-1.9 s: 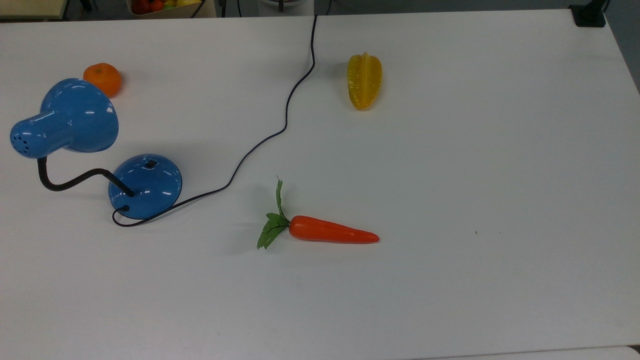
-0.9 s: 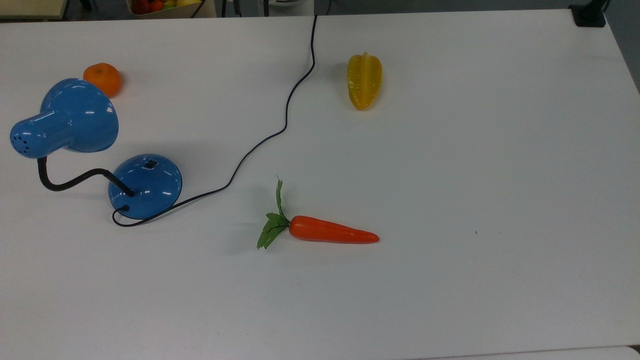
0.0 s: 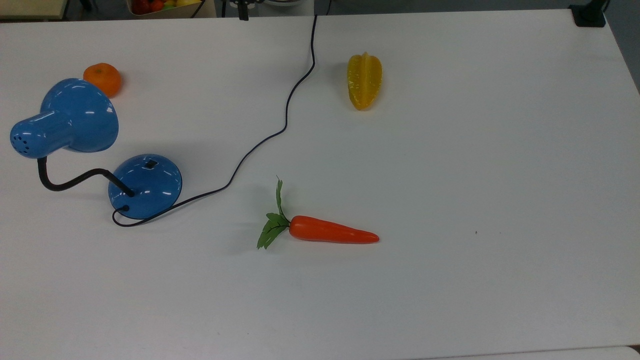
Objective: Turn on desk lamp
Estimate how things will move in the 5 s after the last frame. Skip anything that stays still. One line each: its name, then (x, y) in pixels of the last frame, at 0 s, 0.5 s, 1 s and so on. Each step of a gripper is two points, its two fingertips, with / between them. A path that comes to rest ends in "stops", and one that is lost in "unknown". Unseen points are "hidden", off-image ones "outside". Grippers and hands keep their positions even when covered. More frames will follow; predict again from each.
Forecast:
gripper: (242, 17)/(243, 17) (211, 64)/(211, 64) (195, 104)/(195, 104) (160, 135)/(160, 136) (152, 155)/(152, 155) (149, 160)/(149, 160) (147, 164)/(148, 164) (146, 166)/(147, 166) (145, 169)/(145, 169) (143, 169)/(144, 169) (146, 163)/(146, 163)

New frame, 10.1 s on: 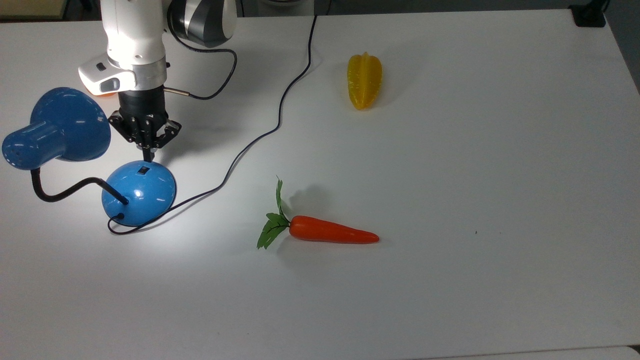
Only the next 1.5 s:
gripper: (148, 161)/(149, 161) (215, 112)/(215, 112) (259, 40)/(263, 40) (239, 22)/(275, 23)

